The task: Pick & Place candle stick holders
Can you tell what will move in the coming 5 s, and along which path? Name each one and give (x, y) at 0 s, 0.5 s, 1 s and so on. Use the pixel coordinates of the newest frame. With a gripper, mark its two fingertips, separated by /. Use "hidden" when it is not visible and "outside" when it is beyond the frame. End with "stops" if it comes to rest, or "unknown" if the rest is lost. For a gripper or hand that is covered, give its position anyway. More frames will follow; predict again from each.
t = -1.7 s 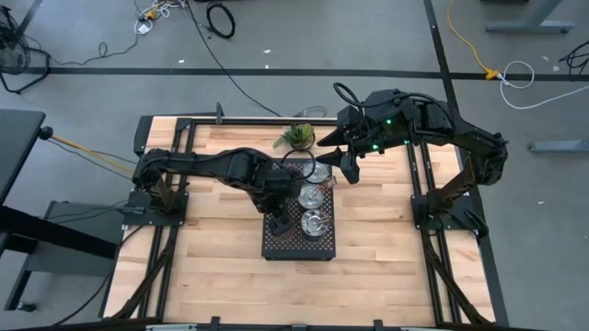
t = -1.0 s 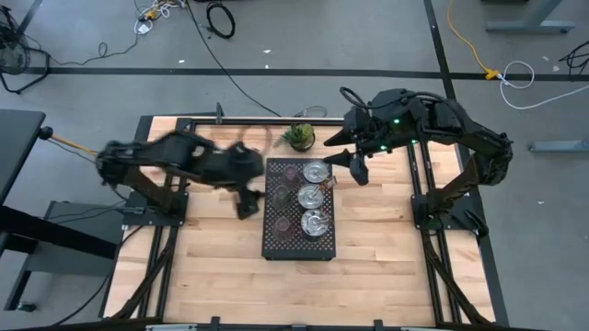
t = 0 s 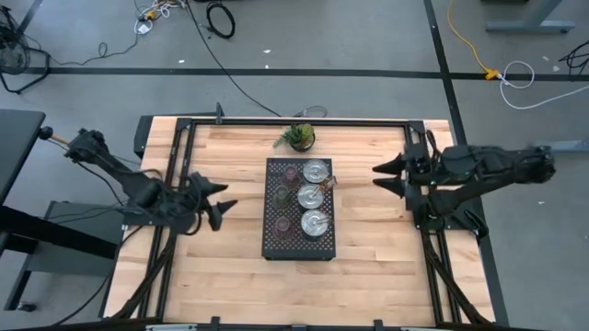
robot's left gripper: (228, 186)/(236, 200) (230, 188)/(238, 202) (219, 170)/(228, 182) (222, 165)/(228, 178) (229, 168)/(232, 182) stops
robot's right gripper: (371, 180)/(372, 168) (361, 189)/(364, 180) (361, 177)/(359, 170) (366, 159)/(364, 153) (371, 140)/(370, 135) (366, 142)/(365, 137) (362, 159)/(361, 152) (353, 199)/(350, 191) (354, 207)/(350, 200) (374, 206)/(366, 198) (428, 207)/(413, 198)

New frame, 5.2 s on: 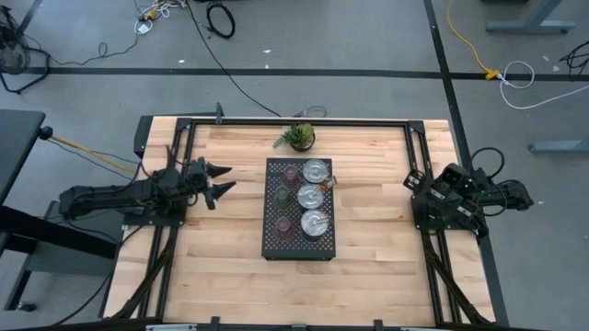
robot's right gripper: (436, 203)/(421, 194) (432, 204)/(417, 195) (411, 211)/(401, 199) (372, 211)/(368, 199) (369, 205)/(368, 194) stops

